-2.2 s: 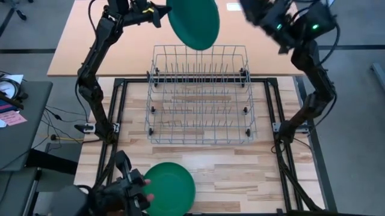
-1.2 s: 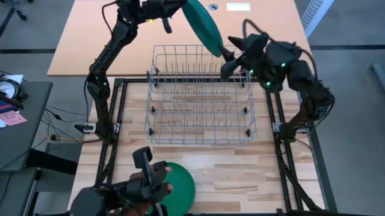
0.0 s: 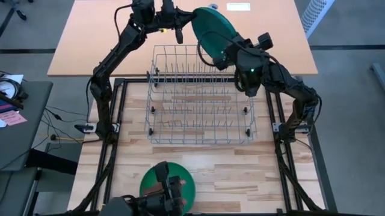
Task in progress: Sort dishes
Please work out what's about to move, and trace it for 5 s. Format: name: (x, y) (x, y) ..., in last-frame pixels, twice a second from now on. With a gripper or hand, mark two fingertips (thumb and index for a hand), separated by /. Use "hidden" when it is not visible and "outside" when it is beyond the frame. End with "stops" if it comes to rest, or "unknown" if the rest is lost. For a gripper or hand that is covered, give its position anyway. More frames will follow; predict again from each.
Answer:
small teal plate: (215, 35) (214, 40) (211, 39) (206, 6) hidden hidden hidden hidden (196, 7) (186, 32) (177, 49)
hand on the left: (186, 202)/(185, 182) (184, 202)/(183, 184) (182, 199)/(181, 181) (168, 185)/(161, 170) (142, 197)/(126, 191) (143, 212)/(125, 205) (161, 214)/(138, 211) (140, 212)/(133, 199) outside outside outside
robot's left gripper: (197, 16)/(197, 16) (197, 21)/(197, 22) (195, 18)/(195, 18) outside outside outside outside outside/(180, 1) outside/(152, 4) (145, 37)/(149, 39) (144, 52)/(148, 54)
robot's right gripper: (233, 36)/(235, 35) (230, 35)/(233, 34) (217, 38)/(224, 35) (232, 27)/(236, 31) outside outside outside outside (208, 8)/(208, 8) (180, 38)/(180, 38) (180, 52)/(180, 53)

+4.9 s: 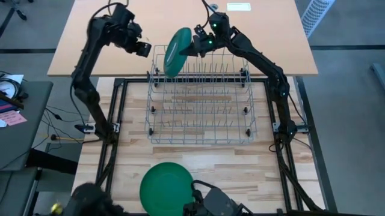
small teal plate: (177, 52) (174, 35) (185, 44) (181, 49) (179, 51) (177, 54) (174, 56) (171, 61) (172, 60) (170, 67) (171, 68)
hand on the left: outside (114, 214)/(109, 203) (113, 206)/(111, 197) (119, 209)/(116, 199) (122, 210)/(120, 200) (123, 209)/(122, 199) (123, 209)/(123, 199) (124, 210)/(125, 200) (127, 213)/(129, 203) stops
robot's left gripper: (143, 52)/(147, 53) (145, 53)/(149, 54) (145, 53)/(148, 53) (149, 66)/(152, 66) (150, 66)/(153, 66) (151, 64)/(153, 64) (151, 64)/(153, 65) (151, 67)/(154, 67) (154, 70)/(156, 70) stops
robot's right gripper: (180, 54)/(180, 54) (182, 32)/(181, 33) (188, 46)/(188, 46) (174, 58)/(174, 58) (179, 55)/(179, 55) (175, 59)/(175, 59) (171, 59)/(171, 59) (169, 65)/(169, 65) (168, 65)/(169, 65) (166, 73)/(167, 73) (166, 74)/(169, 73)

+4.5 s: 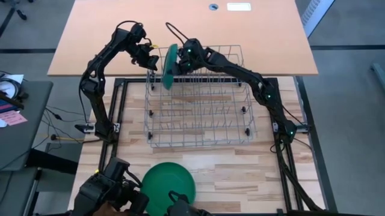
robot's left gripper: (154, 70)/(157, 71) (154, 70)/(157, 71) (154, 72)/(157, 72) (148, 70)/(151, 71) (149, 76)/(151, 77) (143, 77)/(146, 78) (142, 76)/(146, 77) (147, 70)/(150, 70) (147, 76)/(147, 77) (141, 127)/(141, 127) (146, 159)/(148, 160)
robot's right gripper: (166, 73)/(167, 73) (166, 74)/(169, 73) (168, 69)/(172, 69) (177, 53)/(181, 54) (193, 51)/(198, 51) (197, 70)/(202, 68) (202, 71)/(207, 69) (194, 51)/(198, 52) (212, 60)/(215, 58) (227, 78)/(229, 74) (233, 88)/(235, 83)

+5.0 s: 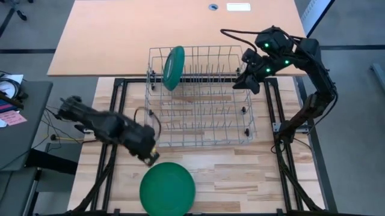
large green plate: (167, 190) (167, 190) (167, 190) (167, 190) (166, 183) (163, 174) (165, 167) (176, 127) (171, 65) (173, 59) (173, 58)
robot's left gripper: (146, 159)/(148, 160) (143, 173)/(150, 178) (142, 170)/(148, 175) (146, 171)/(148, 174) (146, 164)/(146, 165) (141, 158)/(141, 158) (142, 156)/(142, 156) (155, 115)/(155, 115) (146, 74)/(146, 74) (151, 72)/(151, 72) (151, 71)/(151, 71)
robot's right gripper: (233, 88)/(235, 83) (234, 81)/(236, 75) (239, 80)/(240, 74) (239, 81)/(240, 75) (239, 80)/(240, 75) (238, 80)/(240, 74) (235, 83)/(236, 77) (224, 68)/(225, 66) (216, 59)/(219, 52) (197, 61)/(207, 51) (203, 50)/(208, 47)

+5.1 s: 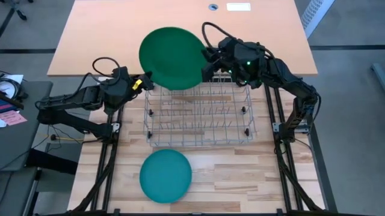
large green plate: (173, 58) (173, 58) (200, 40) (228, 23) (242, 41) (252, 58) (243, 71) (240, 91) (245, 113) (303, 85) (324, 71)
robot's left gripper: (151, 71)/(151, 71) (151, 70)/(151, 70) (149, 72)/(153, 73) (122, 61)/(127, 61) (138, 71)/(143, 71) (166, 75)/(171, 74) (169, 75)/(174, 74) (170, 75)/(174, 75) (165, 77)/(169, 78) (168, 80)/(171, 82) (169, 79)/(173, 81)
robot's right gripper: (202, 51)/(206, 48) (200, 50)/(201, 50) (214, 44)/(214, 43) (261, 22)/(261, 22) (279, 29)/(280, 29) (281, 51)/(282, 51) (268, 59)/(269, 59) (242, 75)/(243, 75) (229, 78)/(229, 77) (255, 55)/(254, 54) (263, 45)/(262, 44)

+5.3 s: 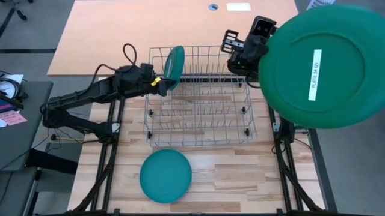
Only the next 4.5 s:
large green plate: (327, 67) (323, 67) (315, 62) (306, 59) (226, 63) (229, 41) (234, 46) (239, 47) (244, 48) (276, 75)
robot's right gripper: (269, 46)/(268, 46) (264, 44)/(263, 44) (251, 41)/(251, 40) (241, 38)/(241, 38) (230, 40)/(230, 40) (252, 35)/(252, 35) (261, 49)/(262, 49) (270, 44)/(270, 44) (272, 37)/(273, 36) (285, 48)/(285, 47)

